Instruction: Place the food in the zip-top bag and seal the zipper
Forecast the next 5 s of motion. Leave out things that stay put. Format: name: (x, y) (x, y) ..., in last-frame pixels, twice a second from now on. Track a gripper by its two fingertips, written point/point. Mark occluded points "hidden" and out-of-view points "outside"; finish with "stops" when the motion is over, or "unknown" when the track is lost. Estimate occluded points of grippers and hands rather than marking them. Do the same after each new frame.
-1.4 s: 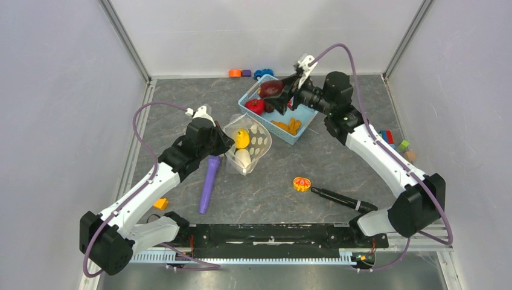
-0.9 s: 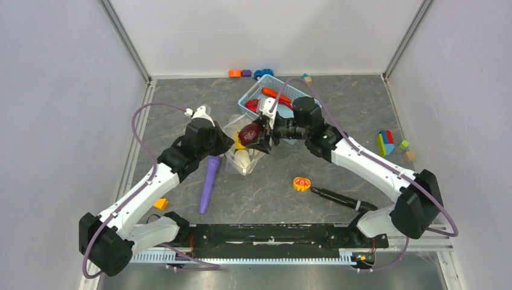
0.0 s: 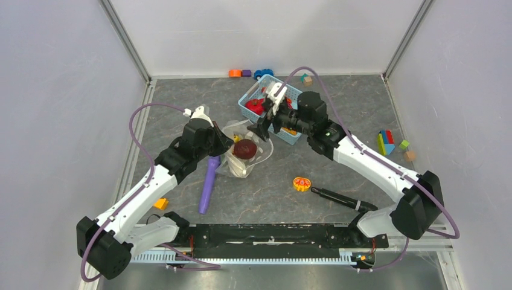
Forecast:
robot's right gripper: (249, 125)/(261, 104) (266, 86)/(284, 77) (268, 97)/(287, 91) (259, 102)/(277, 94) (260, 121)/(278, 116) (267, 119)/(278, 117) (270, 108)/(272, 107) (264, 99)/(275, 95) (260, 110)/(274, 105) (265, 109)/(275, 106) (259, 94)/(268, 87)

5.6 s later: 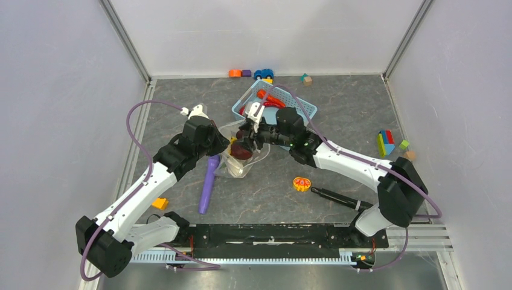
small dark purple fruit: (243, 135) (244, 157) (246, 160) stops
robot's right gripper: (233, 142)/(238, 128) (229, 147)/(237, 124) (239, 132)/(253, 109) (263, 120)/(283, 108) (276, 112)/(297, 105) (272, 107)/(290, 97) (261, 101)/(275, 88) (260, 104)/(273, 94) (266, 101)/(271, 98) (269, 110)/(277, 104) (276, 110)/(280, 108)

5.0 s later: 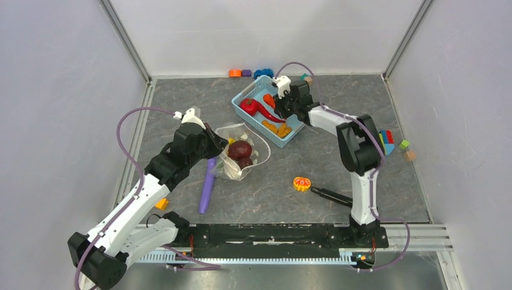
large dark red fruit: (240, 150) (244, 149) (247, 149) (247, 149) (246, 149) (241, 145) (235, 142) (232, 140) (233, 141) stops
small dark purple fruit: (245, 163) (249, 161) (251, 161) (251, 159) (251, 157) (246, 155) (242, 152) stops
orange carrot: (274, 104) (274, 103) (251, 127) (249, 141) (249, 144) (244, 142) (240, 140) (237, 139) (239, 139) stops
white garlic bulb: (231, 168) (235, 167) (237, 166) (238, 166) (238, 165) (233, 163) (228, 160) stops
purple stick: (209, 184) (209, 184) (209, 184) (209, 184) (208, 184) (205, 184) (201, 184) stops
robot's left gripper: (226, 141)/(226, 141) (232, 140)/(232, 140) (235, 138)/(235, 138) (236, 138)/(236, 138) (237, 138)/(237, 138) (231, 135)/(231, 135) (220, 132)/(220, 132) (223, 131)/(223, 131) stops
robot's right gripper: (276, 111)/(280, 108) (276, 115)/(280, 111) (251, 142)/(253, 136) (249, 147)/(255, 135) (251, 145)/(262, 127) (254, 124)/(270, 109) (264, 109)/(280, 99) (273, 124)/(286, 110) (278, 136)/(286, 119) (277, 126)/(289, 111) (271, 126)/(284, 113)

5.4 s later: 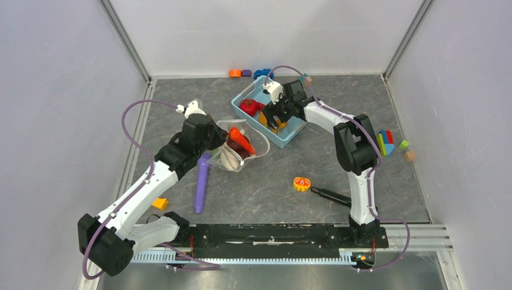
clear zip-top bag: (237, 145) (237, 146) (237, 145) (237, 145) (237, 146) (242, 148) (247, 150) (242, 147) (246, 147) (240, 140) (229, 130)
large dark red fruit: (237, 142) (237, 142) (237, 142) (237, 142) (238, 143) (243, 146) (249, 150) (246, 145) (249, 145) (242, 139) (231, 129)
small dark purple fruit: (243, 152) (244, 153) (243, 152) (243, 152) (244, 153) (248, 155) (254, 156) (251, 150) (254, 152) (247, 148) (238, 138)
orange carrot: (242, 141) (243, 142) (243, 141) (242, 141) (243, 143) (247, 143) (252, 143) hidden (251, 137) (244, 130) (231, 119)
lumpy yellow-orange food piece: (271, 122) (271, 121) (276, 116) (273, 110) (254, 127) (247, 137) (246, 141) (243, 134) (242, 144) (239, 138) (230, 128)
white garlic bulb: (230, 160) (230, 161) (230, 160) (230, 160) (230, 161) (234, 163) (239, 165) (235, 161) (237, 162) (231, 155) (220, 146)
robot's left gripper: (226, 133)/(226, 133) (227, 133)/(227, 133) (226, 133)/(226, 133) (226, 133)/(226, 133) (228, 133)/(228, 133) (230, 134)/(230, 134) (240, 137)/(240, 137) (242, 135)/(242, 135) (238, 135)/(238, 135) (231, 130)/(231, 130) (218, 118)/(218, 118)
robot's right gripper: (269, 124)/(282, 112) (273, 130)/(285, 118) (279, 121)/(282, 119) (280, 111)/(283, 108) (256, 142)/(257, 137) (257, 145)/(260, 141) (251, 148)/(253, 144) (245, 141)/(248, 139) (240, 143)/(253, 123) (253, 118)/(269, 98) (272, 100)/(287, 84)

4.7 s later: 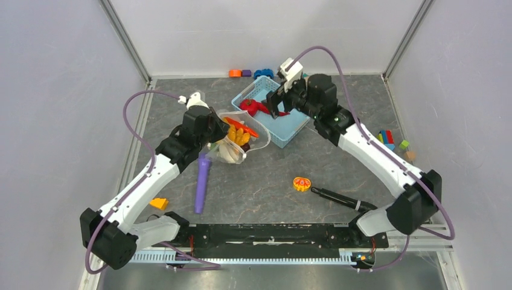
clear zip-top bag: (238, 138) (227, 128) (226, 127) (226, 128) (236, 133) (246, 139) (251, 146) (258, 152) (262, 151) (262, 143) (267, 138)
large dark red fruit: (239, 137) (229, 128) (227, 127) (228, 128) (237, 134) (246, 140) (251, 146) hidden hidden hidden hidden
small dark purple fruit: (245, 147) (236, 137) (234, 136) (234, 137) (242, 143) (251, 148) (256, 157) (261, 165) hidden hidden hidden
orange carrot: (242, 127) (229, 117) (227, 117) (227, 118) (238, 124) (248, 131) (256, 138) (263, 142) (273, 142) hidden hidden
lumpy yellow-orange food piece: (238, 135) (228, 126) (226, 125) (226, 127) (235, 132) (245, 138) (252, 146) (260, 154) (269, 155) (275, 150) (277, 150)
red chili pepper: (270, 111) (270, 111) (271, 111) (272, 111) (273, 112) (275, 113) (273, 136) (273, 148) (272, 145) (271, 141) (275, 140)
yellow lemon: hidden hidden hidden hidden hidden (230, 140) (234, 143) hidden hidden hidden (259, 119)
white garlic bulb: (229, 152) (219, 145) (217, 144) (218, 144) (226, 149) (235, 154) (239, 161) (245, 164) (252, 164) (258, 159) (263, 154)
robot's left gripper: (228, 126)/(228, 126) (216, 117)/(216, 117) (213, 117)/(213, 117) (214, 117)/(214, 117) (228, 123)/(228, 123) (236, 126)/(236, 126) (245, 134)/(245, 134) (255, 142)/(255, 142) (265, 145)/(265, 145) stops
robot's right gripper: (262, 101)/(280, 84) (271, 105)/(284, 89) (268, 117)/(277, 103) (272, 113)/(274, 111) (281, 112)/(281, 111) (282, 112)/(283, 111) (278, 147)/(278, 146) (273, 151)/(274, 150) (263, 139)/(265, 139) (263, 130)/(264, 130) (270, 127)/(272, 127)

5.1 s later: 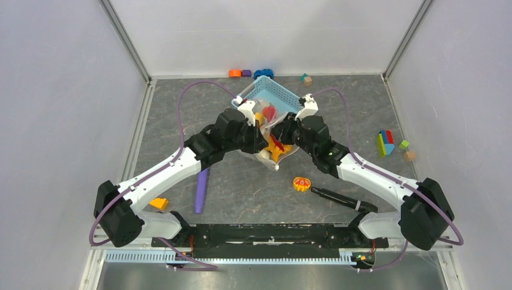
clear zip-top bag: (268, 138) (270, 156) (261, 148) (246, 143) (233, 139) (225, 134) (223, 132) (224, 133) (229, 137) (243, 142) (249, 146)
large dark red fruit: hidden hidden (262, 142) (248, 140) (234, 135) (225, 130) (222, 129) (223, 130) (229, 134) (244, 139) (251, 143)
orange carrot: hidden hidden hidden (240, 131) (231, 126) (220, 121) (218, 120) (218, 121) (224, 124) (240, 130) (247, 134)
lumpy yellow-orange food piece: (278, 150) (275, 157) (263, 151) (249, 148) (237, 144) (230, 139) (228, 138) (228, 139) (233, 142) (246, 147) (251, 151)
red chili pepper: (275, 140) (270, 143) (258, 136) (240, 132) (225, 128) (214, 124) (211, 124) (212, 124) (218, 126) (235, 132) (242, 136)
red tomato: (249, 107) (249, 107) (249, 107) (249, 107) (249, 107) (249, 107) (250, 107) (255, 108) (265, 110) (283, 107) (285, 119)
yellow lemon: (259, 119) (254, 158) (245, 149) (229, 146) (215, 144) hidden hidden hidden hidden hidden hidden
white garlic bulb: (263, 153) (265, 174) (252, 165) (236, 161) (224, 158) (217, 153) (215, 152) (216, 153) (221, 156) (234, 161) (239, 163)
robot's left gripper: (268, 145)/(268, 145) (267, 144)/(267, 144) (254, 136)/(254, 136) (236, 133)/(236, 133) (222, 129)/(222, 129) (211, 124)/(211, 124) (209, 124)/(209, 124) (209, 124)/(209, 124) (216, 125)/(216, 125) (231, 129)/(231, 129) (240, 133)/(240, 133)
robot's right gripper: (271, 127)/(274, 127) (267, 131)/(277, 128) (257, 133)/(274, 116) (268, 97)/(288, 89) (258, 92)/(277, 88) (248, 93)/(265, 92) (241, 100)/(258, 99) (245, 104)/(261, 104) (254, 105)/(271, 104) (272, 105)/(290, 97) (258, 145)/(266, 122)

